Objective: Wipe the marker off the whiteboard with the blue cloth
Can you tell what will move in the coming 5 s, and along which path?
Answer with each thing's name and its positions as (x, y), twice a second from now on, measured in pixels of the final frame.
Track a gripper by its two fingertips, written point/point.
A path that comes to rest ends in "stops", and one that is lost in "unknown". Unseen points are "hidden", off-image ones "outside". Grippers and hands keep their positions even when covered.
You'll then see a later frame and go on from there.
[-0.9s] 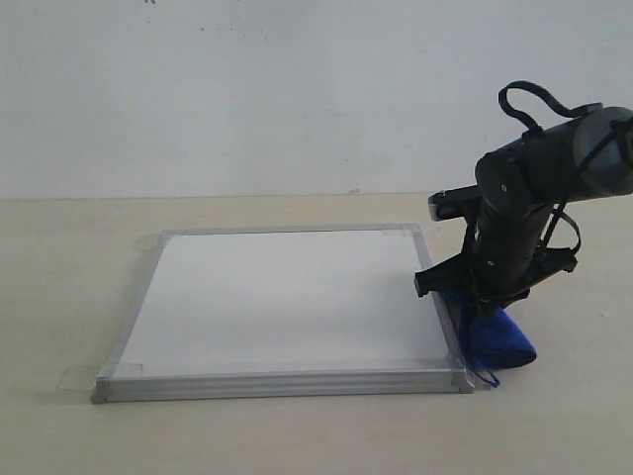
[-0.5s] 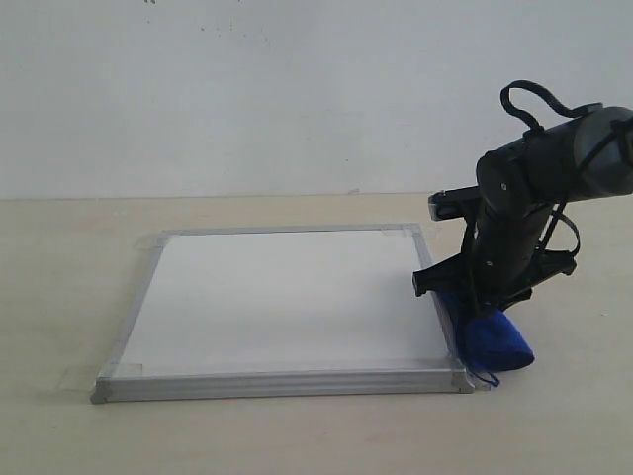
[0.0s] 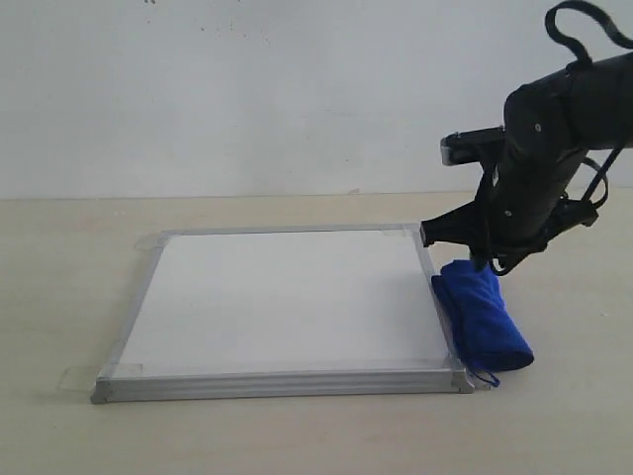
robot's right gripper: (468, 269)/(495, 266) (485, 318)/(485, 318) (547, 319)/(547, 319) (616, 410)/(616, 410) (616, 403)/(616, 403) outside outside outside outside outside outside

